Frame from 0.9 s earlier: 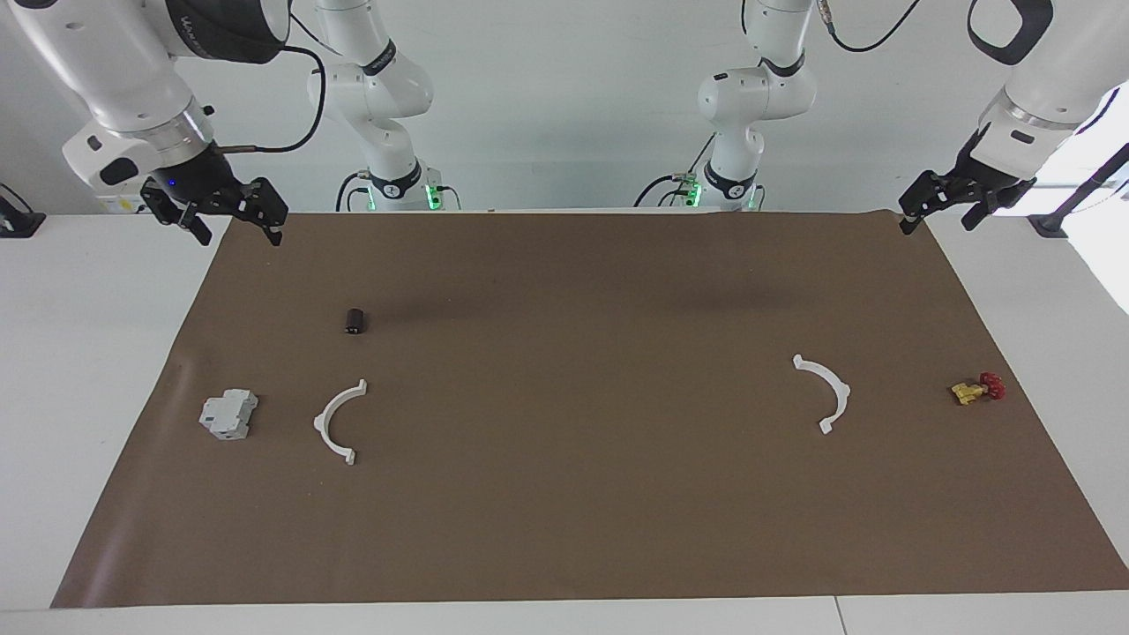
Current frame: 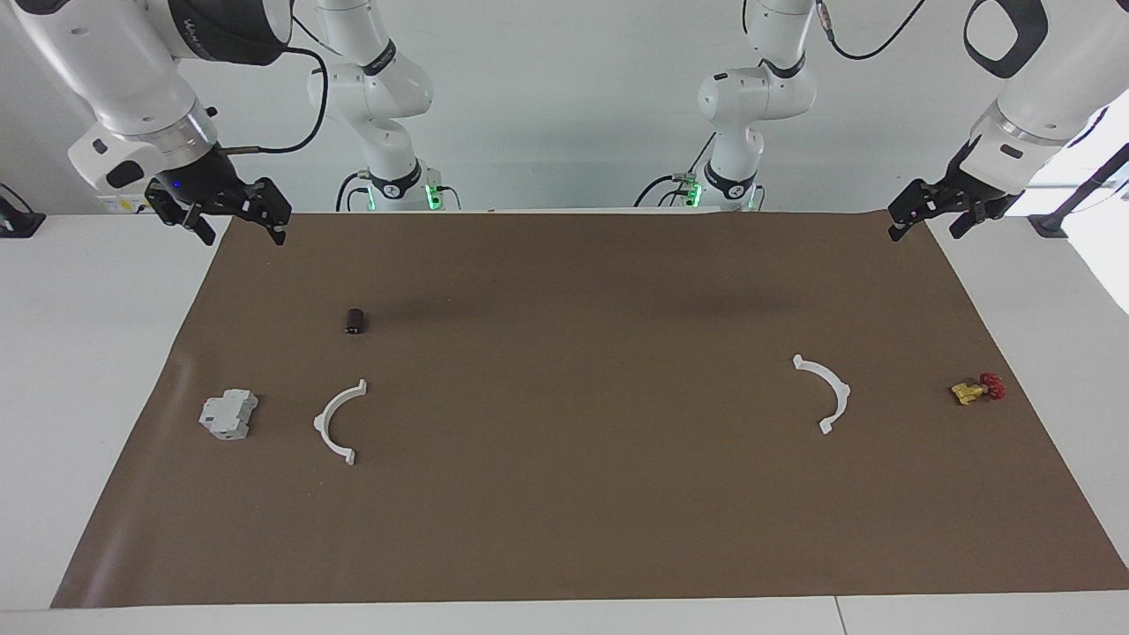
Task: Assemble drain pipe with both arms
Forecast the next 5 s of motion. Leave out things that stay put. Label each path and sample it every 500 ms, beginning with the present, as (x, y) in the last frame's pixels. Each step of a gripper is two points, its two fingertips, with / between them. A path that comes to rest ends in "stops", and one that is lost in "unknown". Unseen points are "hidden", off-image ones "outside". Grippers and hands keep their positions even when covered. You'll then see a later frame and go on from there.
white half-ring pipe clamp: (337, 420) (337, 420) (337, 420) (337, 420) (340, 417) (444, 400) (539, 391) (574, 393) stops
white half-ring pipe clamp: (826, 392) (826, 392) (826, 392) (826, 392) (826, 392) (826, 392) (826, 392) (826, 392) (831, 389) (821, 380) (757, 377)
robot's left gripper: (897, 235)/(954, 232) (884, 236)/(942, 235) (884, 236)/(941, 235) (872, 275)/(929, 274) (836, 346)/(888, 345) (822, 381)/(869, 380) (827, 385)/(856, 384) (835, 389)/(855, 388) (845, 391)/(854, 390) (844, 379)/(854, 379) (774, 377)/(785, 375)
robot's right gripper: (216, 250)/(281, 247) (249, 363)/(311, 356) (295, 421)/(346, 413) (300, 431)/(339, 422) (316, 431)/(328, 428) (376, 419)/(388, 416) (534, 400)/(545, 398) (554, 406)/(565, 404) (558, 408)/(569, 405) (524, 409)/(574, 400) (340, 347)/(402, 341)

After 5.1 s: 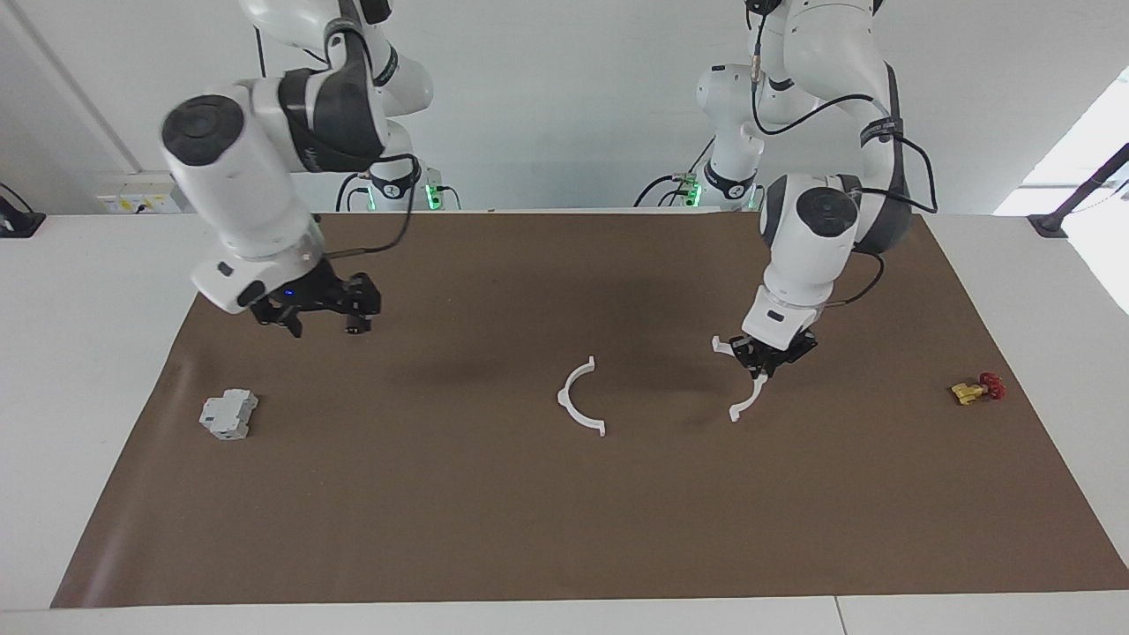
white half-ring pipe clamp: (743, 377) (661, 391) (631, 397) (626, 396) stops
robot's left gripper: (760, 376)/(770, 375) (669, 388)/(679, 386) (639, 397)/(649, 395) (630, 394)/(640, 392) (629, 392)/(640, 391) (628, 392)/(638, 390) (620, 392)/(641, 388) (617, 396)/(664, 386) (706, 391)/(756, 380) (760, 371)/(811, 362) (820, 333)/(873, 328)
robot's right gripper: (306, 334)/(369, 328) (228, 287)/(291, 280) (244, 254)/(309, 248) (245, 242)/(309, 237) (242, 245)/(306, 241) (240, 246)/(305, 241) (235, 248)/(300, 244) stops

